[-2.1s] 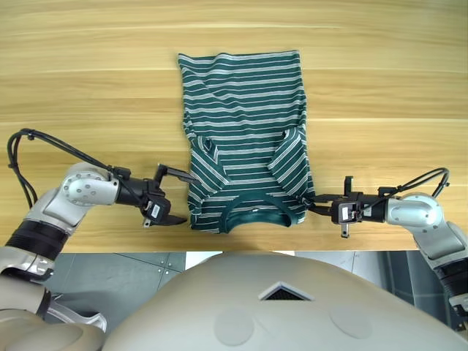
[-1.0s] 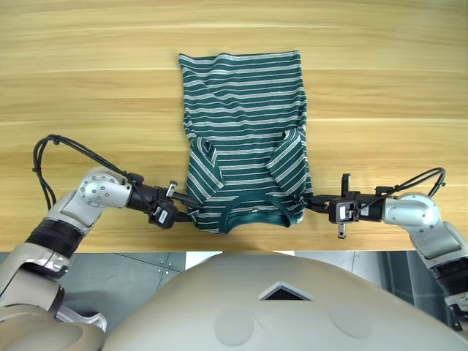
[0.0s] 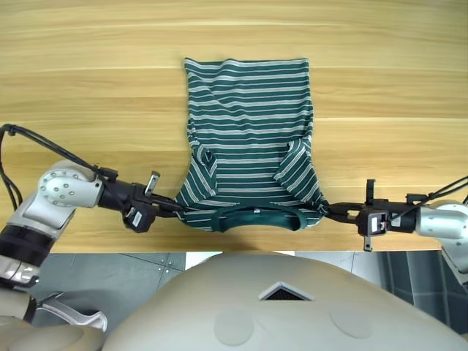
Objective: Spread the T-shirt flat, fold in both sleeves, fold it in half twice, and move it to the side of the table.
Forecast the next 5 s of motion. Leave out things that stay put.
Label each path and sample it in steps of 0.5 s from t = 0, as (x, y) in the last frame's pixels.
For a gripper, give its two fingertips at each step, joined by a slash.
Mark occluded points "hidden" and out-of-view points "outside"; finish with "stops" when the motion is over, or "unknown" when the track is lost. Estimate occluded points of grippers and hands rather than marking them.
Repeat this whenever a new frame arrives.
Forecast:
green striped T-shirt: (250, 146) (248, 143) (247, 134) (245, 115) (243, 103) (243, 101) (243, 99) (245, 125) (245, 141) (249, 145) (248, 150)
left gripper: (187, 208)/(186, 214) (191, 175)/(189, 182) (195, 127)/(194, 133) (194, 78)/(194, 82) (191, 72)/(192, 77) (175, 57)/(188, 62) (130, 9)/(171, 11) (140, 4)/(178, 6) (160, 4)/(192, 12) (194, 22)/(218, 45) (226, 64)/(239, 97)
right gripper: (322, 208)/(322, 213) (322, 176)/(321, 182) (314, 130)/(313, 137) (300, 85)/(298, 91) (297, 78)/(295, 83) (311, 66)/(299, 73) (350, 35)/(311, 45) (296, 107)/(279, 147) (279, 105)/(270, 161) (293, 93)/(281, 144) (295, 105)/(283, 150)

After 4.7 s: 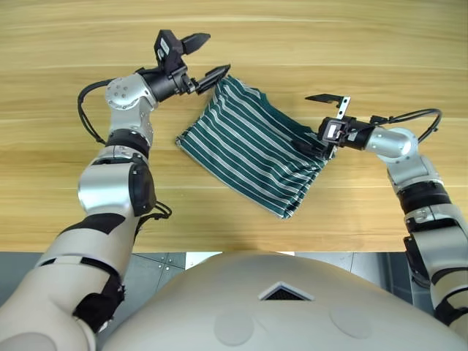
green striped T-shirt: (252, 147) (245, 152) (240, 156) (239, 155) (246, 177) (246, 179) (245, 175) (245, 175) (249, 166) (254, 138) (250, 136)
left gripper: (211, 35)/(230, 65) (237, 84)/(244, 118) (255, 127)/(252, 164) (238, 143)/(232, 178) (221, 129)/(216, 163) (222, 102)/(222, 136) (227, 76)/(232, 113) (226, 81)/(232, 121) (228, 128)/(225, 160) (229, 104)/(233, 138) (228, 96)/(233, 135)
right gripper: (305, 97)/(291, 142) (289, 110)/(277, 155) (281, 119)/(272, 164) (289, 118)/(280, 162) (280, 162)/(278, 207) (267, 156)/(265, 201) (255, 139)/(252, 183) (255, 134)/(250, 177) (260, 123)/(253, 167) (276, 88)/(260, 132) (281, 77)/(260, 125)

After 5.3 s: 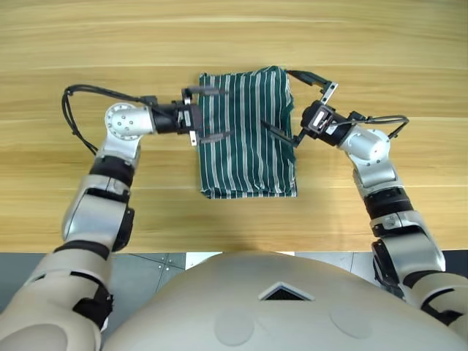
left gripper: (228, 91)/(233, 133) (226, 134)/(219, 165) (229, 136)/(223, 167) (230, 136)/(224, 168) (230, 144)/(222, 176) (218, 149)/(210, 181) (198, 159)/(189, 190) (205, 174)/(197, 205) (209, 174)/(203, 205) (213, 174)/(205, 204) (214, 175)/(207, 202)
right gripper: (284, 70)/(260, 121) (282, 116)/(265, 160) (273, 117)/(261, 167) (291, 128)/(280, 174) (310, 129)/(297, 171) (321, 130)/(307, 171) (321, 160)/(314, 202) (300, 158)/(296, 199) (293, 160)/(289, 201) (290, 166)/(287, 207) (288, 172)/(286, 209)

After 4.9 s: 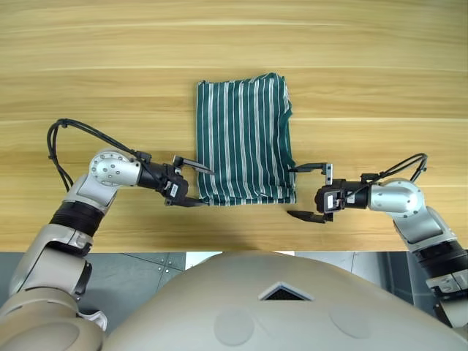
green striped T-shirt: (245, 141) (245, 141) (244, 144) (245, 158) (246, 172) (247, 151) (245, 136) (242, 125) (241, 120) stops
left gripper: (215, 173)/(208, 203) (211, 183)/(206, 199) (206, 191)/(205, 196) (202, 196)/(200, 202) (198, 200)/(196, 207) (203, 146)/(203, 152) (201, 110)/(205, 117) (193, 88)/(204, 96) (199, 82)/(209, 92) (214, 93)/(216, 105) (219, 125)/(218, 128)
right gripper: (287, 170)/(286, 211) (289, 181)/(289, 202) (293, 191)/(293, 197) (300, 201)/(300, 208) (308, 212)/(308, 219) (300, 145)/(299, 151) (303, 107)/(298, 115) (313, 89)/(302, 100) (292, 70)/(277, 90) (251, 62)/(237, 88) (222, 94)/(219, 102)

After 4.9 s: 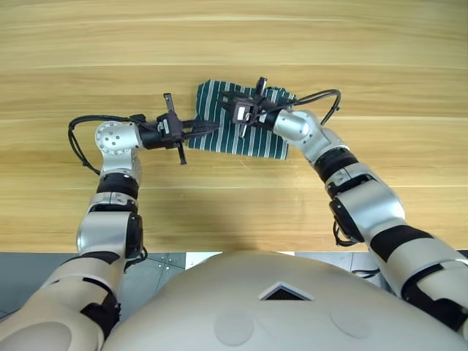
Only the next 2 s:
green striped T-shirt: (241, 120) (243, 119) (252, 116) (309, 102) (373, 109)
left gripper: (220, 124)/(219, 128) (214, 126)/(213, 129) (212, 122)/(212, 125) (207, 78)/(208, 81) (193, 79)/(194, 82)
right gripper: (221, 92)/(218, 101) (224, 99)/(223, 105) (237, 97)/(235, 101) (310, 80)/(307, 83) (388, 85)/(384, 86)

